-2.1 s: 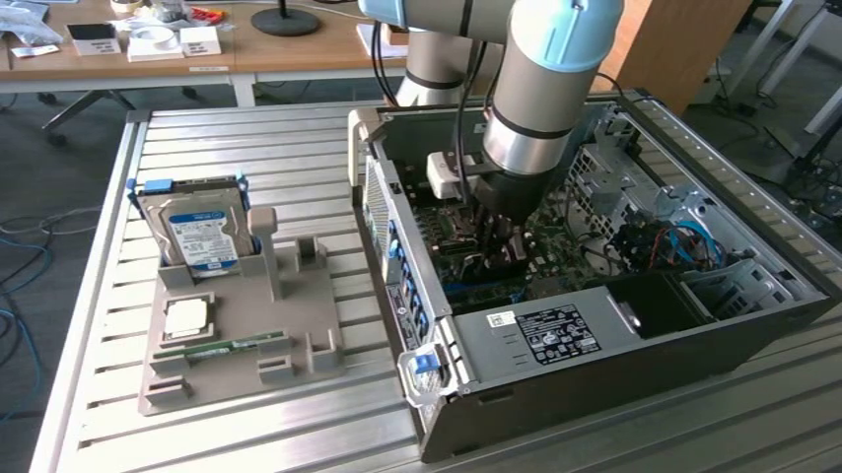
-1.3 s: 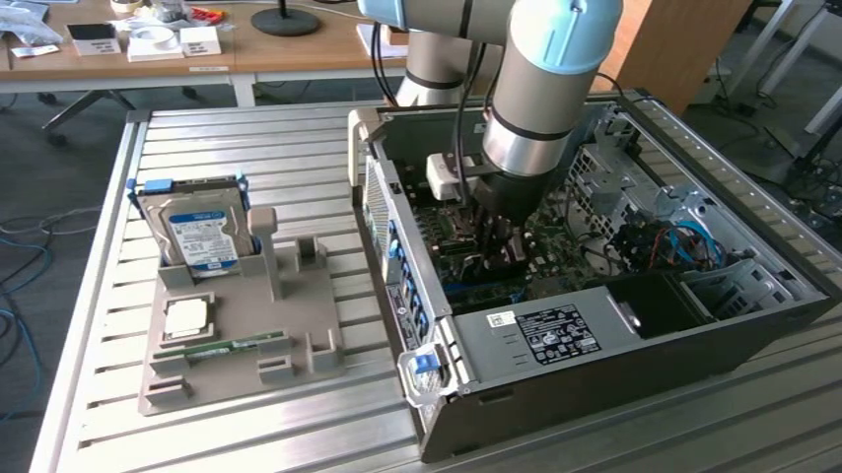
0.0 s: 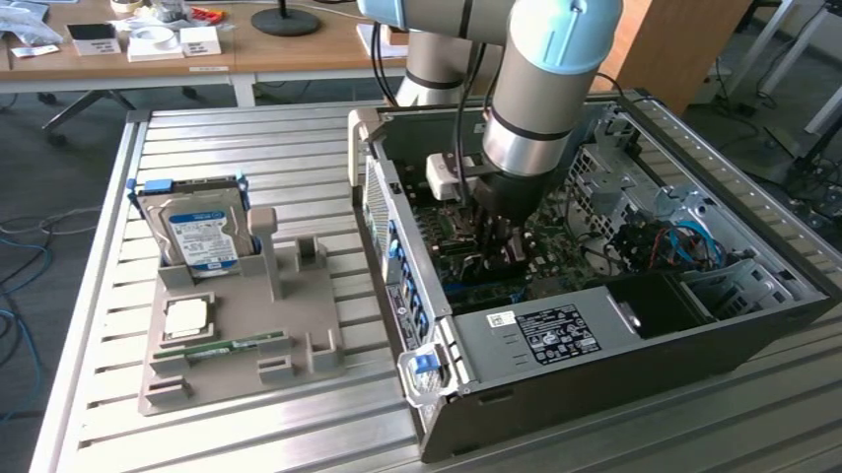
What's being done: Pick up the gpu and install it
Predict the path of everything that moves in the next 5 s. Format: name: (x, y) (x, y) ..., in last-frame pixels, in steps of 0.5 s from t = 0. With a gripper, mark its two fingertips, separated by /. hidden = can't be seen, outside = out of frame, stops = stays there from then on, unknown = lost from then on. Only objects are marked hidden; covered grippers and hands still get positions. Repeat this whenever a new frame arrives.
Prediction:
gripper: (480, 260)/(485, 270) (479, 255)/(487, 275) (477, 249)/(489, 279) (477, 247)/(490, 280) (477, 246)/(490, 279) (478, 242)/(492, 276) (479, 238)/(493, 271) stops

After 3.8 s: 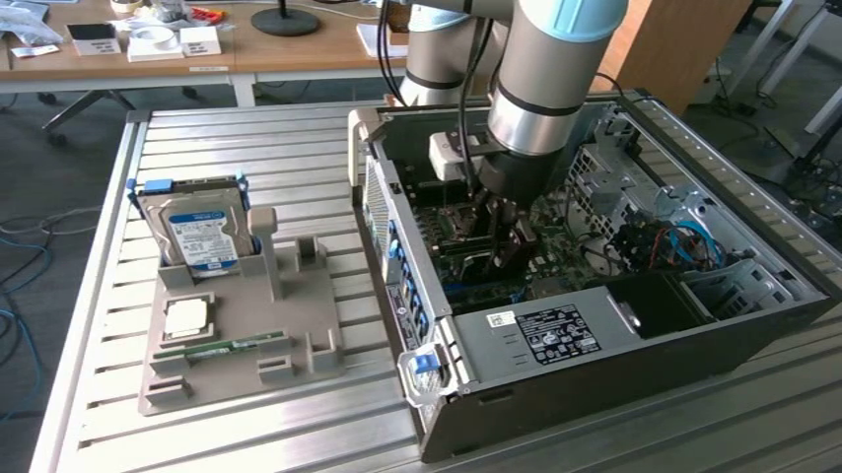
gripper: (480, 234)/(494, 268) (480, 233)/(495, 267) (481, 233)/(495, 266) (481, 232)/(495, 266) (481, 232)/(495, 266) (481, 230)/(496, 264) (483, 226)/(497, 260) (484, 220)/(499, 254) (486, 214)/(502, 248) (488, 208)/(504, 242) (489, 203)/(505, 238)

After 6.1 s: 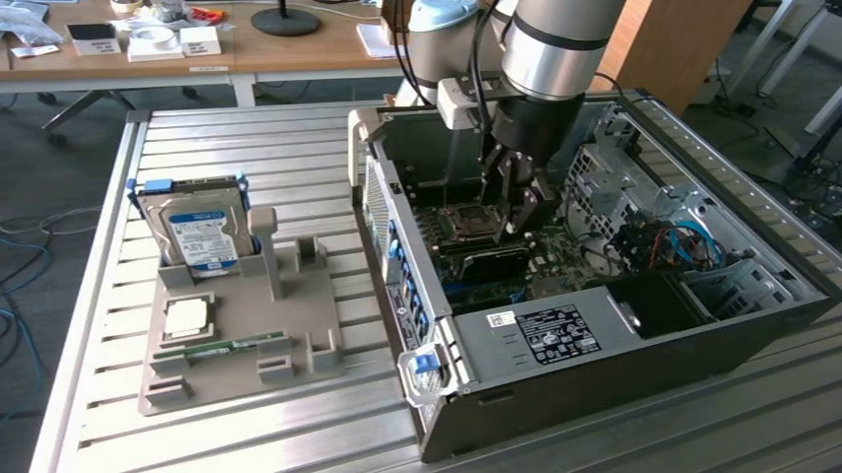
gripper: (489, 203)/(505, 238) (490, 207)/(504, 235) (492, 213)/(500, 230) (496, 221)/(497, 223) stops

